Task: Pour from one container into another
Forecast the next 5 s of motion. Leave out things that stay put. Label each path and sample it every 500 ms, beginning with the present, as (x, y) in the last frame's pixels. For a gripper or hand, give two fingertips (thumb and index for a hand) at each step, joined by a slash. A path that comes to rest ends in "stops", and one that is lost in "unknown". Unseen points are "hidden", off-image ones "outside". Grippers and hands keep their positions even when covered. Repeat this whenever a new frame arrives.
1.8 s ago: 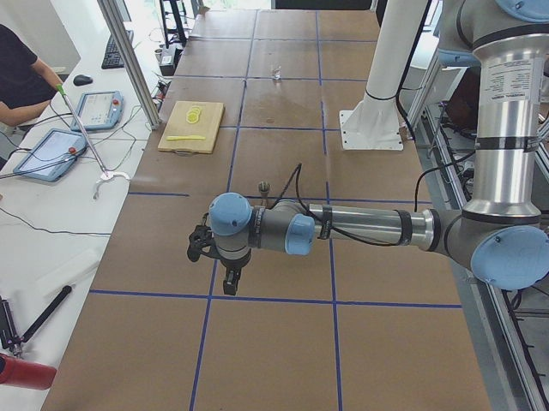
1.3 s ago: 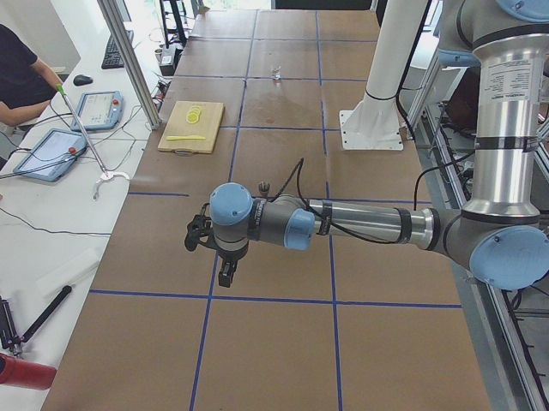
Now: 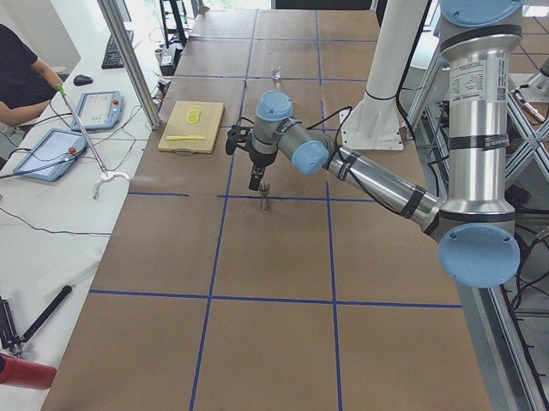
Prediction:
robot's left gripper: (254, 190)/(261, 167) (271, 192)/(274, 169) (278, 191)/(278, 170) (283, 194)/(281, 174) (279, 200)/(277, 181) (275, 205)/(273, 187) (267, 202)/(266, 185) (264, 204)/(263, 190) (262, 204)/(261, 195) stops
robot's right gripper: (272, 2)/outside (272, 2)/outside (271, 2)/outside (270, 2)/outside (268, 5)/outside (268, 12)/(271, 6) (270, 19)/(273, 14) (270, 24)/(273, 19) stops

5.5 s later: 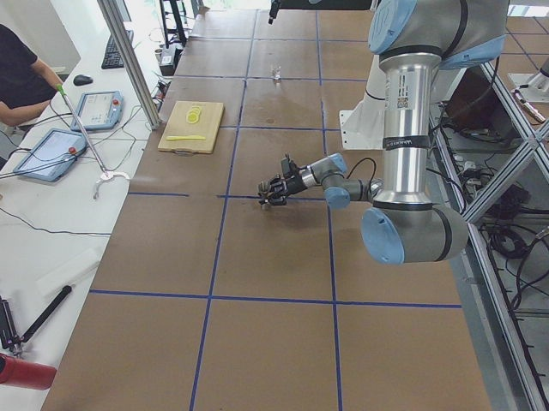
steel jigger: (264, 195) (262, 184) (259, 173) (257, 159) (257, 140) (258, 129) (259, 119) stops
person's hand: (62, 84)/(60, 89) (62, 84)/(60, 89) (62, 84)/(60, 89) (62, 84)/(60, 89) (62, 84)/(60, 89) (61, 84)/(59, 89) (61, 84)/(59, 89) (54, 81)/(51, 83) (48, 78)/(43, 76) stops
robot's left gripper: (260, 203)/(259, 195) (258, 200)/(258, 196) (255, 188)/(255, 184) (253, 166)/(253, 162) (253, 144)/(254, 141) (255, 131)/(256, 128) (254, 120)/(256, 117) stops
robot's right gripper: (270, 26)/(274, 21) (271, 26)/(274, 21) (271, 28)/(275, 23) (276, 35)/(279, 30) (280, 49)/(283, 42) (283, 56)/(285, 49) (281, 60)/(283, 53) (279, 66)/(280, 57) (278, 72)/(279, 62) (278, 75)/(279, 65) (279, 77)/(280, 67)

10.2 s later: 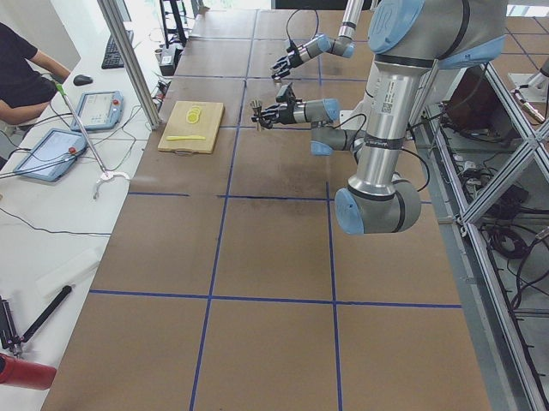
steel jigger: (257, 115) (258, 113) (259, 111) (262, 106) (265, 101) (266, 98) (268, 94) (266, 91) (265, 88) stops
small clear glass: (276, 74) (273, 70) (269, 65) (265, 61) stops
robot's left gripper: (252, 120)/(254, 117) (253, 119)/(254, 116) (253, 117)/(255, 114) (256, 110)/(258, 108) (260, 105)/(263, 103) (262, 103)/(265, 100) (263, 98)/(266, 96) (262, 96)/(264, 94) (261, 92)/(264, 90) stops
robot's right gripper: (272, 79)/(271, 72) (270, 77)/(270, 72) (266, 70)/(265, 65) (265, 65)/(262, 59) (261, 63)/(257, 57) (258, 63)/(253, 56) (258, 65)/(253, 57) (259, 65)/(254, 57) stops

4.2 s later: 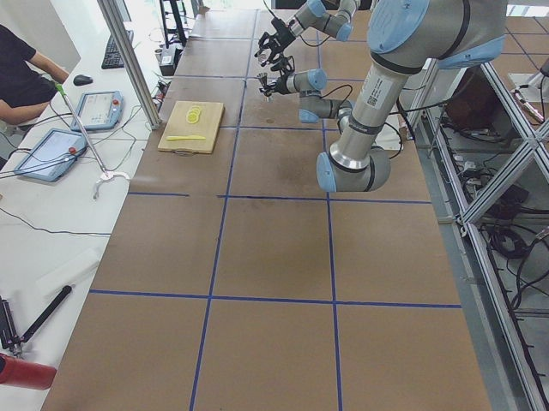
robot's right gripper: (261, 68)/(255, 59) (262, 68)/(256, 60) (260, 67)/(254, 58) (256, 64)/(250, 55) (254, 62)/(248, 53) (253, 61)/(246, 51) (255, 63)/(249, 53) stops

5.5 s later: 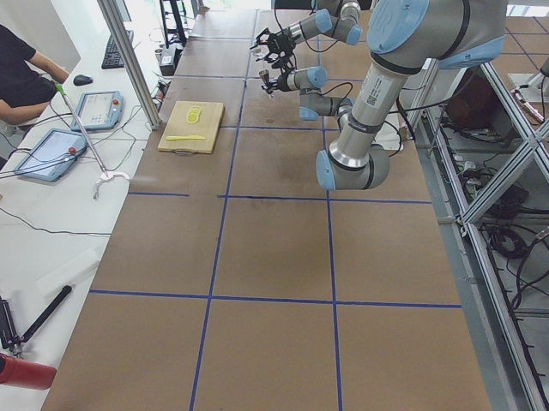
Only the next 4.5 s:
steel jigger: (267, 84) (267, 84) (267, 84) (267, 83) (267, 83) (266, 82) (264, 82) (259, 83) (250, 90) (241, 98)
robot's left gripper: (263, 88)/(266, 86) (263, 88)/(266, 86) (263, 88)/(266, 86) (263, 88)/(266, 86) (263, 87)/(266, 85) (263, 87)/(266, 84) (261, 86)/(264, 84) (257, 84)/(260, 81) (249, 88)/(252, 85) (237, 100)/(240, 97)
robot's right gripper: (255, 61)/(250, 51) (255, 61)/(249, 51) (255, 62)/(250, 51) (255, 62)/(250, 51) (255, 61)/(250, 50) (254, 60)/(249, 48) (252, 55)/(248, 44) (248, 50)/(246, 39) (248, 50)/(247, 41) (253, 51)/(253, 44)

